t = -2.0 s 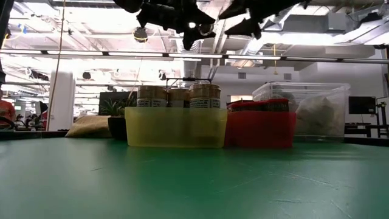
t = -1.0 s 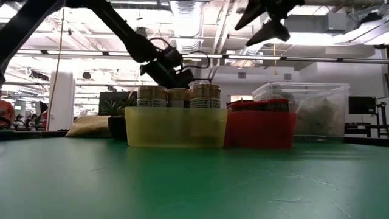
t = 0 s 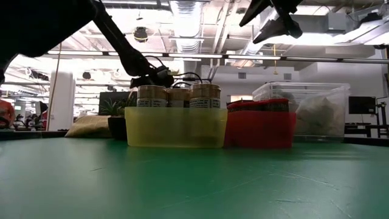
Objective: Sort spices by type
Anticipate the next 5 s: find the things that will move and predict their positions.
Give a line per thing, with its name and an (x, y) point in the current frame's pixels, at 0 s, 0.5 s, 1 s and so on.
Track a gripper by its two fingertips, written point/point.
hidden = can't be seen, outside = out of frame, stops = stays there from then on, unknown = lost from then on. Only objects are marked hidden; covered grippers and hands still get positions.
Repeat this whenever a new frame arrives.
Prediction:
robot's left gripper: (180, 129)/(180, 129) (183, 130)/(183, 131) (185, 122)/(186, 123) (184, 122)/(186, 122) (195, 116)/(197, 115) (195, 118)/(196, 115) (197, 81)/(198, 78) (173, 49)/(176, 41) (134, 50)/(138, 39) (125, 68)/(129, 57) (122, 71)/(124, 60)
robot's right gripper: (239, 26)/(252, 43) (239, 25)/(252, 42) (241, 24)/(254, 41) (254, 20)/(266, 36) (257, 24)/(269, 39) (258, 22)/(269, 38) (271, 13)/(280, 32) (282, 25)/(285, 46) (305, 24)/(303, 46) (300, 35)/(297, 57) (309, 18)/(303, 40)

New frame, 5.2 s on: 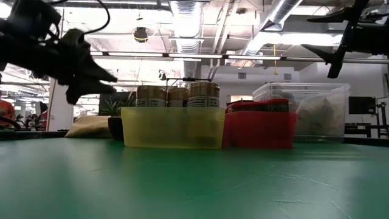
robot's left gripper: (115, 87)/(116, 79) (111, 97)/(113, 90) (107, 104)/(109, 98) (100, 115)/(102, 111) (100, 115)/(101, 111) (99, 115)/(101, 111) (104, 97)/(106, 90) (106, 69)/(105, 65) stops
robot's right gripper: (306, 21)/(300, 44) (303, 30)/(298, 53) (298, 53)/(298, 73) (298, 54)/(298, 74) (298, 54)/(298, 75) (298, 56)/(297, 73) (298, 56)/(297, 73) (298, 56)/(297, 73) (298, 56)/(297, 73) (298, 57)/(297, 73) (298, 61)/(297, 68)

